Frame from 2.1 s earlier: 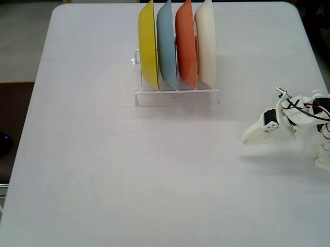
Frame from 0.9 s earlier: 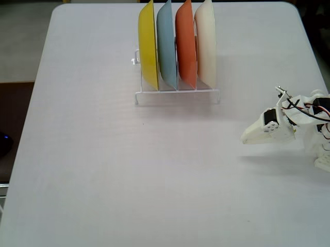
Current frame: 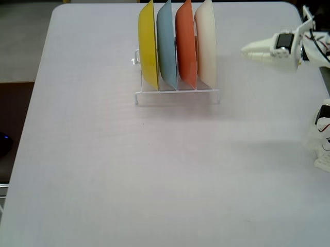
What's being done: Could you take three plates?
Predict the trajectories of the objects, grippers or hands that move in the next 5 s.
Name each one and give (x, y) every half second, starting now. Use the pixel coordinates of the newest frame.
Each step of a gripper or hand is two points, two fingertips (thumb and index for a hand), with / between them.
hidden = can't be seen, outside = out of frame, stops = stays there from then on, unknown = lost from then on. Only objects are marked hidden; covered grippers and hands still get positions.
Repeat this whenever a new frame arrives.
white plate: (206, 44) (206, 44) (206, 44) (207, 43) (208, 43) (216, 35) (224, 28) (231, 26) (210, 30) (187, 36) (182, 40)
human hand: outside outside outside outside outside outside outside outside outside (8, 1)/(19, 14) (49, 6)/(60, 19)
gripper: (241, 50)/(241, 49) (226, 39)/(222, 34) (221, 36)/(213, 30) (216, 28)/(207, 22) (213, 23)/(213, 23) outside outside outside outside outside outside

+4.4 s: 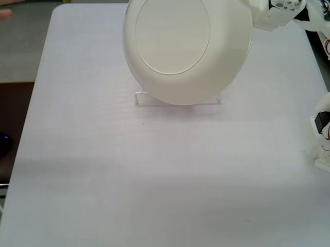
white plate: (188, 35) (183, 39) (178, 43) (174, 46) hidden hidden hidden hidden hidden hidden hidden
orange plate: hidden hidden hidden hidden hidden (187, 44) (187, 44) (191, 44) (196, 41) (201, 35) (206, 30)
human hand: (0, 0)/(11, 13) (41, 5)/(52, 18) (82, 10)/(92, 22) (114, 14)/(125, 26) outside outside outside outside outside outside outside
gripper: outside outside outside outside (215, 11)/(215, 9) (211, 16)/(209, 13) (200, 32)/(187, 22) (194, 25)/(193, 24) outside outside outside

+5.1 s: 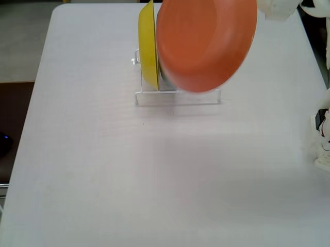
orange plate: (207, 29) (198, 43) (189, 57) (182, 68) (180, 72) (171, 79) hidden hidden hidden hidden hidden
blue plate: (167, 44) hidden hidden hidden hidden hidden (167, 44) (167, 44) (167, 44) (172, 42) (181, 43)
human hand: outside outside outside (112, 27)/(129, 42) (118, 36)/(128, 47) (112, 41)/(121, 54) outside outside outside outside outside
gripper: outside (228, 10)/(228, 9) (226, 8)/(227, 7) (224, 12)/(225, 11) (222, 14)/(224, 12) (214, 24)/(233, 1) (201, 29)/(201, 29) (194, 26)/(189, 20) (181, 27)/(169, 18) (179, 16)/(179, 16) outside

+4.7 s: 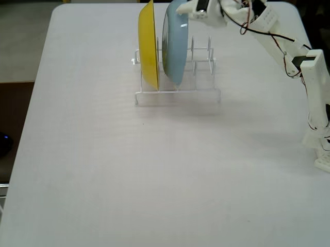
blue plate: (175, 41) (186, 44) (196, 48) (206, 52) (187, 66) (185, 70) (134, 58) (71, 43) hidden hidden hidden
human hand: outside outside outside outside (46, 142)/(88, 151) (125, 132)/(142, 135) (99, 118)/(114, 124) (43, 103)/(61, 115) outside outside outside
gripper: (184, 9)/(183, 8) outside outside outside (237, 6)/(238, 5) (236, 7)/(236, 7) (233, 5)/outside (228, 8)/outside (205, 26)/(212, 10) (209, 69)/(209, 68) (222, 105)/(222, 104)

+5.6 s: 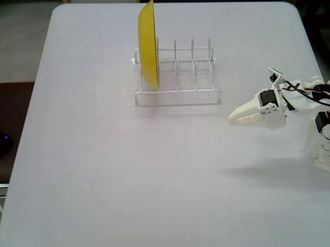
gripper: (229, 115)/(229, 115) (232, 117)/(232, 117) (233, 123)/(233, 123) (237, 130)/(237, 130) (241, 134)/(241, 134) stops

